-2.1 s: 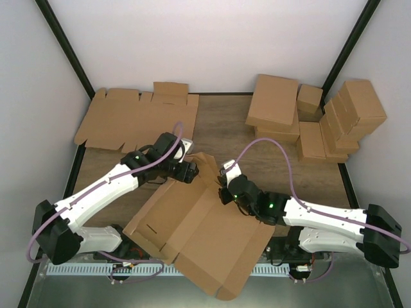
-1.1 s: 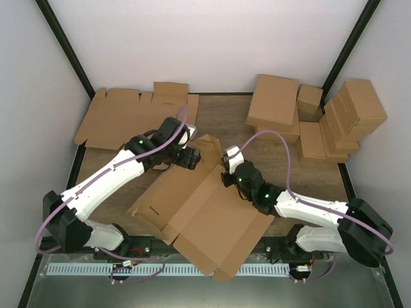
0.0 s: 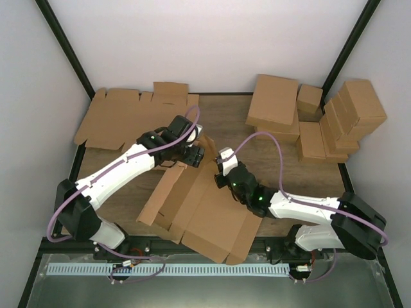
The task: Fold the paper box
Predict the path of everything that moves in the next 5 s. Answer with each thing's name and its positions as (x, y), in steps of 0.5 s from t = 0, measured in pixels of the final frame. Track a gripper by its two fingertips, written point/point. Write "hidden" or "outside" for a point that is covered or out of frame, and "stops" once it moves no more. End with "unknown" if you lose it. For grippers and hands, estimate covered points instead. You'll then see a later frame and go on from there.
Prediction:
brown cardboard box with flaps: (202, 205) (203, 215) (202, 222) (199, 227) (197, 226) (199, 221) (201, 216) (199, 215) (198, 216) (197, 217) (196, 219)
robot's left gripper: (185, 149)/(202, 156) (189, 157)/(206, 166) (193, 160)/(209, 169) (194, 160)/(211, 170) (192, 160)/(210, 169) (182, 146)/(206, 156) (157, 144)/(176, 142) (168, 161)/(181, 158) (173, 168)/(184, 165) (178, 168)/(187, 166) (178, 165)/(186, 161)
robot's right gripper: (216, 159)/(216, 159) (218, 168)/(219, 168) (220, 172)/(220, 172) (220, 178)/(221, 177) (221, 176)/(221, 176) (227, 170)/(227, 170) (233, 169)/(233, 169) (229, 169)/(229, 169) (226, 169)/(226, 169) (221, 167)/(221, 167) (217, 167)/(217, 167)

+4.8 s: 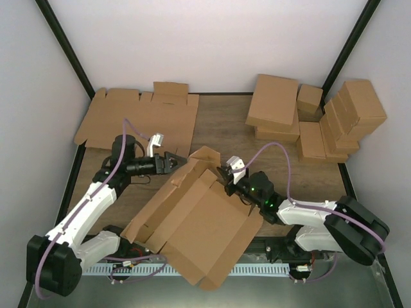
robot's left gripper: (177, 163)/(186, 161) (183, 169)/(190, 166) (184, 173)/(193, 171) (185, 173)/(194, 172) (187, 173)/(197, 172) (189, 169)/(199, 169) (187, 172)/(198, 172) (188, 171)/(202, 173) (189, 173)/(206, 179) (186, 172)/(203, 178) (184, 170)/(200, 175)
robot's right gripper: (218, 167)/(218, 167) (216, 167)/(216, 167) (215, 168)/(219, 165) (220, 175)/(233, 167) (225, 188)/(231, 186) (227, 199)/(227, 199) (234, 200)/(234, 200) (233, 199)/(233, 199) (231, 197)/(231, 197) (227, 189)/(231, 189) (217, 174)/(227, 169)

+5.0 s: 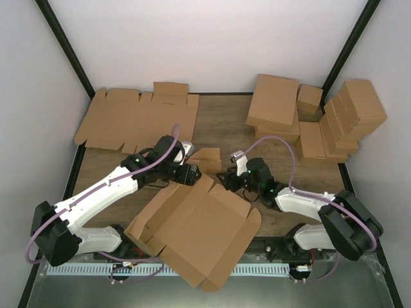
brown cardboard box with flaps: (195, 223) (194, 220) (195, 221) (197, 228) (198, 234) (199, 234) (199, 233) (198, 233) (198, 234) stops
robot's left gripper: (184, 170)/(200, 175) (180, 168)/(197, 172) (179, 169)/(196, 173) (184, 178)/(201, 182) (192, 179)/(209, 187) (195, 175)/(211, 184) (195, 174)/(211, 184) (194, 174)/(210, 184) (194, 175)/(210, 185) (195, 177)/(209, 188) (194, 182)/(210, 196)
robot's right gripper: (217, 174)/(227, 169) (213, 164)/(214, 164) (210, 171)/(210, 170) (211, 182)/(211, 182) (211, 195)/(216, 193) (213, 202)/(225, 193) (229, 168)/(239, 163) (233, 160)/(240, 159) (217, 180)/(222, 174) (211, 192)/(215, 183) (211, 191)/(216, 181)

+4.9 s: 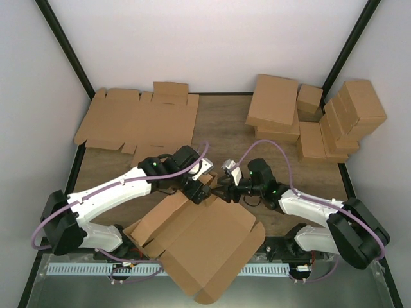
brown cardboard box with flaps: (198, 237) (202, 236) (201, 234) (201, 227) (198, 220) (197, 217) (202, 209) (211, 203) (215, 202) stops
robot's left gripper: (194, 181)/(210, 196) (196, 184)/(211, 201) (192, 181)/(208, 195) (193, 177)/(207, 187) (190, 170)/(206, 179) (191, 170)/(206, 178) (170, 153)/(191, 161) (155, 161)/(178, 164) (152, 166)/(173, 166) (154, 171)/(175, 171) (157, 175)/(177, 175)
robot's right gripper: (211, 191)/(216, 182) (208, 193)/(213, 183) (204, 188)/(208, 182) (203, 178)/(205, 175) (209, 169)/(211, 168) (210, 169)/(211, 169) (224, 162)/(224, 162) (247, 162)/(247, 162) (252, 168)/(252, 168) stops

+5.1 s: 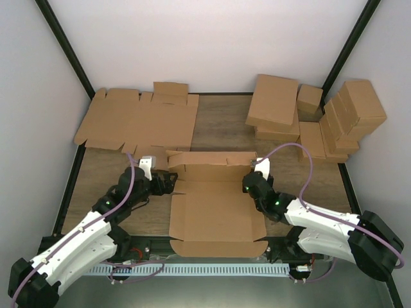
brown cardboard box with flaps: (215, 203) (215, 203) (216, 203) (216, 203) (208, 213) (211, 205) (212, 190) (205, 176) (203, 166) (205, 165) (207, 164)
robot's left gripper: (158, 174)/(177, 174) (163, 173)/(179, 174) (165, 171)/(166, 171) (164, 172)/(165, 172) (162, 171)/(163, 171) (160, 167)/(161, 167) (159, 155)/(159, 155) (148, 155)/(148, 155) (147, 151)/(148, 152) (149, 154)/(150, 154) (152, 156)/(152, 156)
robot's right gripper: (252, 170)/(253, 170) (252, 170)/(253, 170) (250, 169)/(253, 169) (241, 169)/(256, 169) (226, 182)/(245, 178) (232, 177)/(257, 175) (236, 168)/(263, 166) (239, 175)/(265, 174) (221, 169)/(246, 157) (213, 170)/(230, 147) (209, 159)/(217, 138)

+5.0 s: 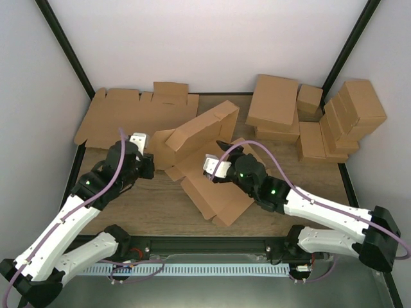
brown cardboard box with flaps: (207, 164) (210, 165) (209, 171) (191, 167) (189, 173) (190, 180) (192, 186) (198, 186) (201, 190) (203, 193) (204, 194)
robot's left gripper: (152, 156)/(152, 156) (154, 157)/(154, 157) (154, 156)/(157, 157) (131, 134)/(153, 138) (119, 130)/(141, 134) (137, 132)/(160, 133) (155, 149)/(175, 147) (158, 149)/(177, 147) (159, 160)/(170, 157) (177, 172)/(183, 168) (179, 172)/(185, 168)
robot's right gripper: (209, 162)/(218, 141) (198, 136)/(204, 120) (197, 129)/(197, 128) (202, 118)/(202, 117) (215, 112)/(215, 112) (227, 150)/(227, 150) (229, 157)/(230, 157) (230, 161)/(232, 161) (234, 165)/(236, 165) (233, 168)/(238, 166) (232, 170)/(249, 163)

